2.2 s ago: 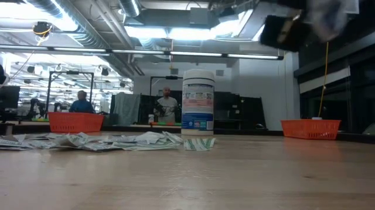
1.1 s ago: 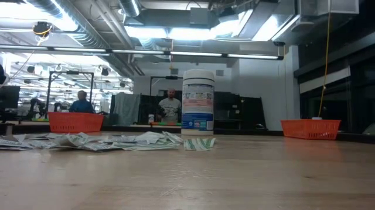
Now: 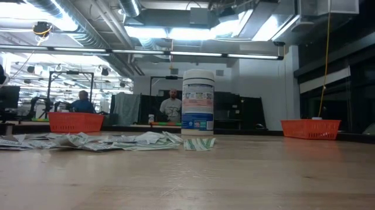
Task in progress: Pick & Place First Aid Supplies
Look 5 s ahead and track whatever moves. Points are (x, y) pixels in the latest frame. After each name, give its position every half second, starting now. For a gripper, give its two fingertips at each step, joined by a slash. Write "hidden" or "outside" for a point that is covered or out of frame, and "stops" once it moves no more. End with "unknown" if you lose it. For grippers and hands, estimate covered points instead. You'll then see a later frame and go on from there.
robot's right gripper: outside outside outside/(346, 28) (233, 41)/(221, 50) (166, 77)/(163, 77) (135, 98)/(136, 96) (120, 115)/(121, 111) (127, 132)/(128, 126) (127, 132)/(128, 129) (126, 131)/(126, 131) (121, 131)/(121, 131)

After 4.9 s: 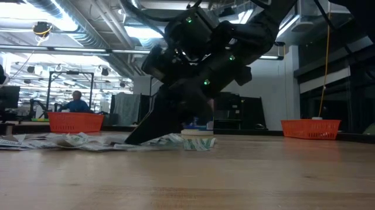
white packet with dark label: (111, 141) (115, 128) (125, 110) (212, 85) (299, 60) (368, 40) hidden hidden hidden hidden hidden
white packet with red print: (98, 147) (91, 149) stops
robot's right gripper: (122, 131)/(122, 131) (125, 112)/(125, 112) (138, 86)/(138, 86) (179, 47)/(179, 47) (268, 3)/(268, 3) outside outside outside outside outside outside/(360, 40)

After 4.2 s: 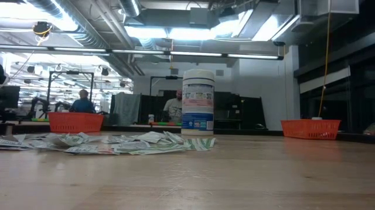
small printed sachet: (130, 146) (130, 146) (130, 146) (130, 146) (130, 146) (130, 146) (130, 146) (131, 146) (141, 110) (161, 22) hidden
robot's right gripper: outside outside (310, 41)/(295, 48) (220, 58)/(213, 60) (168, 87)/(166, 86) (136, 106)/(136, 104) (128, 128)/(129, 126) (129, 137)/(129, 137) (133, 127)/(133, 127) (136, 7)/(136, 7) outside

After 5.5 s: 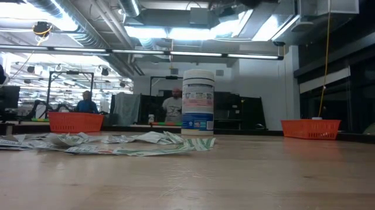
robot's right gripper: outside outside outside outside outside outside outside outside (310, 44)/(288, 62) (254, 56)/(237, 65) (197, 77)/(192, 77)

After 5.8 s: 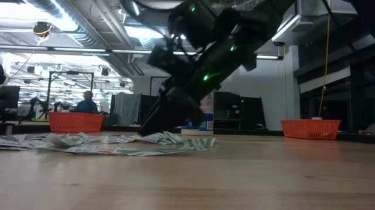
robot's right gripper: (136, 125)/(139, 119) (142, 132)/(148, 127) (136, 130)/(140, 126) (117, 114)/(126, 107) (112, 115)/(119, 106) (152, 105)/(152, 99) (209, 97)/(201, 96) (253, 69)/(242, 73) (269, 53)/(258, 61) (313, 45)/(291, 56) (322, 41)/(300, 52)

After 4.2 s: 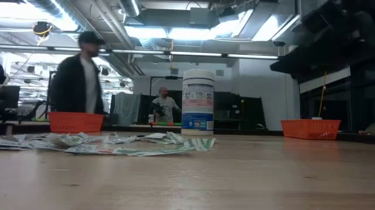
robot's left gripper: outside outside outside outside outside outside outside outside (125, 22)/(124, 21) (138, 57)/(135, 59) (142, 103)/(138, 107)
robot's right gripper: (284, 57)/(272, 65) (315, 46)/(294, 56) (328, 42)/(305, 53) (321, 40)/(302, 52) (316, 43)/(299, 56) stops

